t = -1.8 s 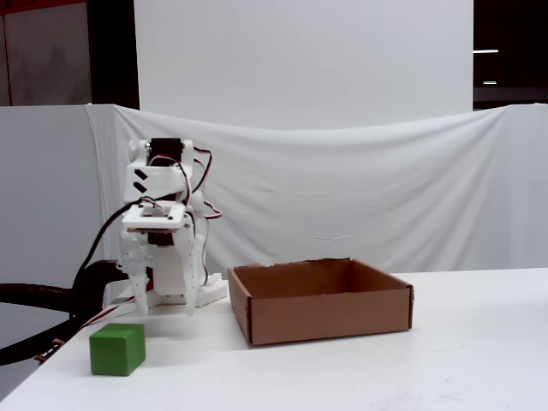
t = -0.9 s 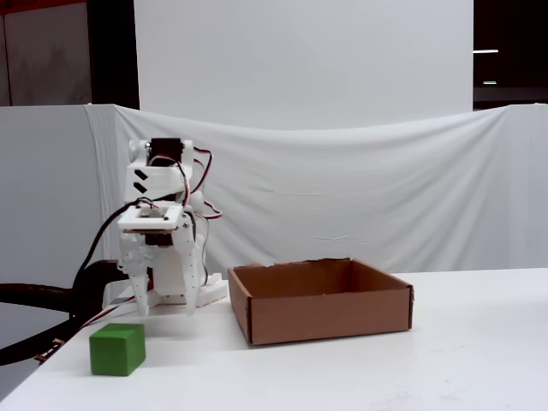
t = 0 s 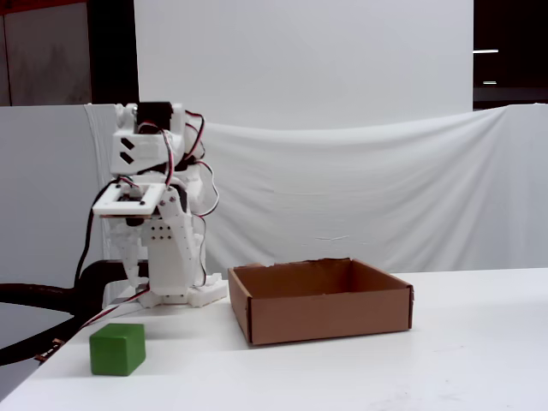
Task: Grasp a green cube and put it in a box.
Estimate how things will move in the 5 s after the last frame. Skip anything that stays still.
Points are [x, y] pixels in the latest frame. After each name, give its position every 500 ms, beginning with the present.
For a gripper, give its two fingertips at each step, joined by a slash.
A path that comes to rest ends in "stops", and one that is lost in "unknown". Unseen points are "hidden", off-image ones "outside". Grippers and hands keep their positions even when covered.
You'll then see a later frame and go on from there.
green cube: [117, 349] [117, 349] [117, 349] [117, 349] [117, 350] [115, 351] [125, 331] [174, 266] [265, 243] [287, 267] [290, 300]
white robot gripper: [134, 285]/[188, 280] [92, 279]/[164, 277] [78, 320]/[150, 319] [86, 335]/[150, 338] [91, 347]/[148, 353] [89, 348]/[137, 352] [100, 329]/[147, 333] [148, 266]/[198, 265] [245, 244]/[289, 240] [269, 269]/[310, 265] [273, 302]/[312, 301]

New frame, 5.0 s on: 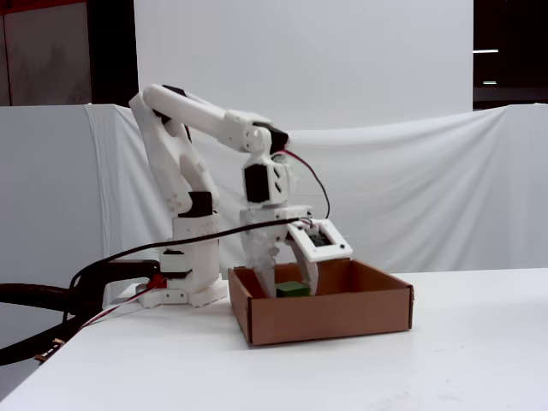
white robot gripper: [273, 302]/[312, 301] [240, 299]/[281, 295] [207, 295]/[251, 290] [175, 291]/[220, 285] [165, 302]/[207, 298] [156, 313]/[194, 311] [153, 315]/[196, 313] stops

